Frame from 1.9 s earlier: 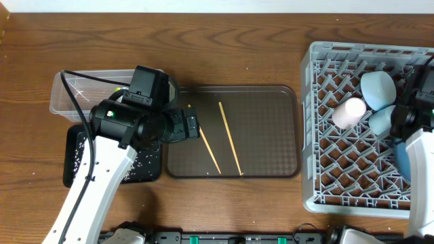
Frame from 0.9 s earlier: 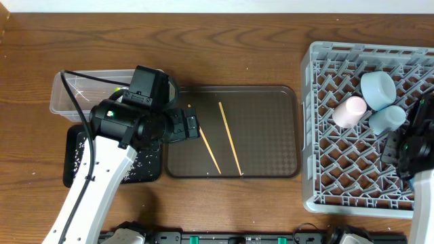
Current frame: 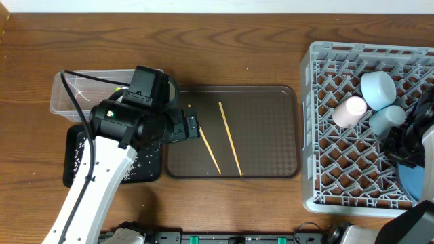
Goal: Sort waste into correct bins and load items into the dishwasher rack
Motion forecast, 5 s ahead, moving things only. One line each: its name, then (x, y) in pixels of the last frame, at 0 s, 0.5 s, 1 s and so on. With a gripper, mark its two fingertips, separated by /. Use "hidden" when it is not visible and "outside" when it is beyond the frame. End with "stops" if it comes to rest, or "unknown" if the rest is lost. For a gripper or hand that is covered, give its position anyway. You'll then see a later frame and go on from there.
large dark blue bowl: (422, 174) (398, 152) (373, 130) (354, 117) (345, 122) (356, 122) (374, 124) (378, 138) (378, 134) (378, 135) (374, 146)
robot's right gripper: (393, 159)/(399, 161) (381, 149)/(381, 149) (355, 130)/(355, 130) (349, 124)/(349, 124) (343, 127)/(343, 127) (353, 130)/(353, 130) (378, 137)/(378, 137) (364, 153)/(368, 158) (370, 145)/(375, 154) (383, 143)/(388, 154) (409, 152)/(414, 168)

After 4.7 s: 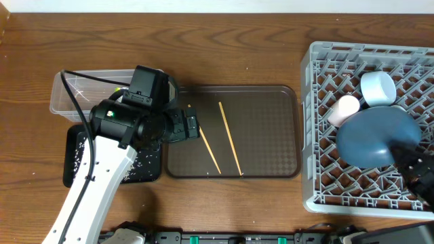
large dark blue bowl: (378, 137) (372, 152) stops
robot's left gripper: (162, 137)/(197, 128) (162, 137)/(197, 128) (162, 137)/(197, 128) (162, 137)/(196, 128) (162, 137)/(196, 128) (162, 137)/(197, 128) (162, 137)/(196, 128) (162, 137)/(197, 128) (162, 137)/(197, 128) (163, 133)/(198, 123) (161, 119)/(195, 109)
robot's right gripper: (394, 147)/(399, 160) (415, 153)/(418, 169) (396, 134)/(402, 136) (401, 138)/(403, 141) (392, 149)/(393, 150) (393, 150)/(394, 151) (376, 139)/(377, 140) (306, 140)/(331, 132) (311, 140)/(339, 134) (320, 141)/(352, 136) (321, 141)/(353, 137)

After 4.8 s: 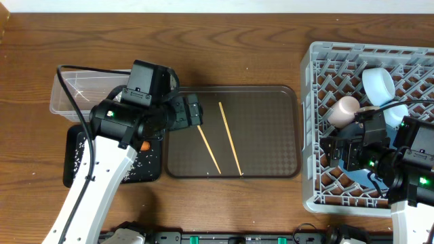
robot's left gripper: (165, 119)/(199, 110) (165, 123)/(197, 112) (172, 129)/(201, 119) (182, 135)/(207, 124) (182, 138)/(207, 126) (157, 108)/(186, 90) (147, 108)/(174, 88) stops
robot's right gripper: (320, 141)/(353, 137) (321, 141)/(353, 137) (321, 141)/(353, 137) (321, 141)/(353, 137) (321, 141)/(353, 137) (321, 141)/(353, 137) (311, 133)/(337, 132) (272, 127)/(293, 116) (228, 129)/(254, 118) (217, 134)/(239, 123) (221, 139)/(235, 132)

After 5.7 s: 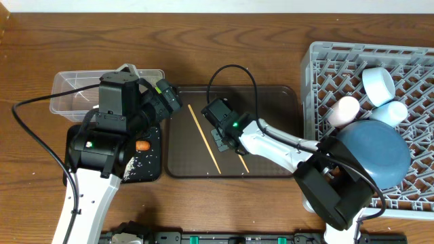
wooden chopstick: (231, 140) (271, 120) (323, 118) (330, 126) (325, 129) (321, 133) stops
wooden chopstick: (204, 139) (204, 139) (204, 139) (204, 139) (204, 139) (204, 139) (204, 139) (204, 139) (204, 139) (203, 140) (236, 114)
robot's right gripper: (228, 133)/(228, 133) (269, 100)/(269, 100) (327, 112)/(327, 112) (328, 117)/(328, 117) (321, 115)/(327, 115) (306, 108)/(321, 107) (244, 104)/(257, 100) (207, 129)/(218, 126) (199, 143)/(210, 139) (205, 143)/(205, 143) (243, 114)/(243, 114)

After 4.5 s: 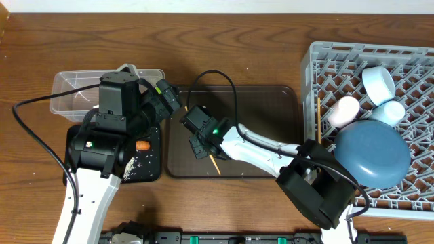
wooden chopstick: (203, 140) (236, 114) (321, 119) (328, 120) (317, 124) stops
robot's right gripper: (205, 143)/(205, 143) (243, 114)/(243, 114) (320, 110)/(320, 110) (328, 115)/(328, 115) (316, 118)/(335, 119) (306, 113)/(343, 115) (303, 114)/(338, 116) (303, 114)/(338, 116) (320, 105)/(361, 109) (370, 156)/(420, 156) (351, 148)/(395, 147)

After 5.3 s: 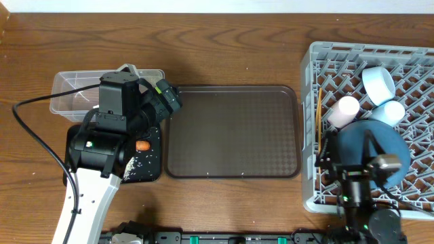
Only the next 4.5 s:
robot's left gripper: (147, 109)/(174, 89) (147, 109)/(174, 89) (147, 109)/(174, 89) (146, 112)/(174, 92) (118, 158)/(145, 149) (135, 152)/(158, 145) (142, 142)/(166, 137) (130, 139)/(164, 140) stops
robot's right gripper: (326, 131)/(362, 130) (312, 138)/(345, 139) stops

